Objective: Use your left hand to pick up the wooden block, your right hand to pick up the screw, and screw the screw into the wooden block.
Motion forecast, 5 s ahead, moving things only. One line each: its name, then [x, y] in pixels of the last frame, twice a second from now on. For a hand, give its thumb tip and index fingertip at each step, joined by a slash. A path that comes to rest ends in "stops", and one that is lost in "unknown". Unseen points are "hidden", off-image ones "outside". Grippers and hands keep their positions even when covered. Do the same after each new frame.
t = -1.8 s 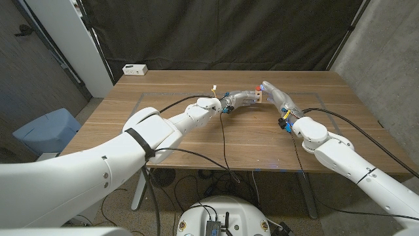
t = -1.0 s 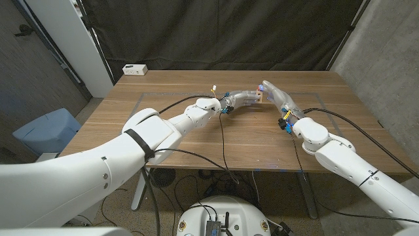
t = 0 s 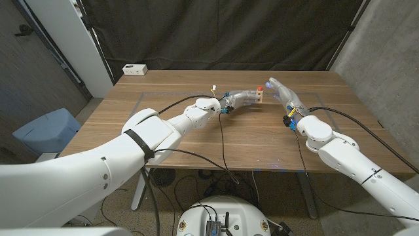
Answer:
right hand: [268, 85]/[271, 79] [268, 85]/[272, 80] [266, 86]/[270, 80] [264, 87]/[268, 81] [264, 86]/[267, 81] [263, 85]/[266, 81] [263, 86]/[266, 81] [263, 86]/[265, 82] [262, 87]/[264, 82] [259, 88]/[263, 83] [256, 88]/[261, 82]

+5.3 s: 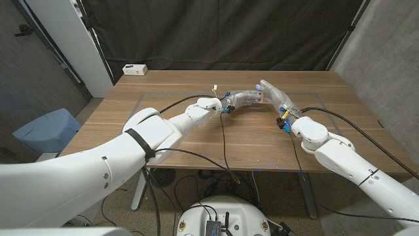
right hand: [258, 87]/[262, 81] [263, 85]/[267, 80] [267, 85]/[271, 79] [269, 86]/[272, 81] [267, 87]/[271, 81] [267, 87]/[270, 82] [266, 86]/[269, 82] [265, 86]/[269, 81] [266, 85]/[268, 82] [265, 86]/[267, 82] [262, 87]/[266, 82]

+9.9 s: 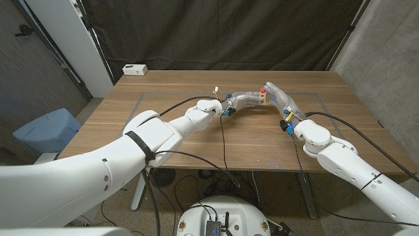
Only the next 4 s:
right hand: [265, 87]/[268, 83] [266, 88]/[268, 84] [265, 89]/[267, 85] [263, 92]/[266, 86] [261, 93]/[265, 87] [265, 91]/[269, 86] [268, 88]/[272, 83] [271, 85]/[275, 80] [274, 83]/[277, 78]

